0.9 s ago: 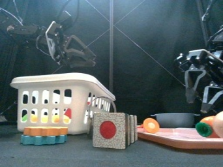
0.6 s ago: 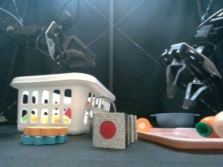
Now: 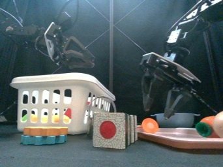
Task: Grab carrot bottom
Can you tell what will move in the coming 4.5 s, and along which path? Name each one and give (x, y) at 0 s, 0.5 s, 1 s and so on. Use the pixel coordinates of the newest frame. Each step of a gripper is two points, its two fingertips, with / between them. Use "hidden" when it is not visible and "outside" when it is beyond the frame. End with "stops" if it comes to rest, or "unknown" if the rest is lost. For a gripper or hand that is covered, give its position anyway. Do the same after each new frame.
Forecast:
orange toy carrot bottom: (150, 126) (144, 125) (146, 126) (148, 126) (149, 126) (150, 126) (151, 127) (151, 127) stops
left gripper: (94, 58)/(94, 66) (94, 59)/(94, 66) (94, 59)/(93, 67) (94, 59)/(93, 67) (94, 60)/(93, 67) (94, 60)/(93, 67) (93, 60)/(93, 68) (93, 61)/(93, 68) stops
right gripper: (147, 111)/(166, 119) (138, 123)/(158, 130) (130, 123)/(151, 130) (135, 122)/(156, 128) (141, 120)/(160, 125) (142, 116)/(162, 121) (144, 116)/(156, 118) (146, 124)/(156, 123) (149, 130)/(157, 127) (150, 131)/(158, 127)

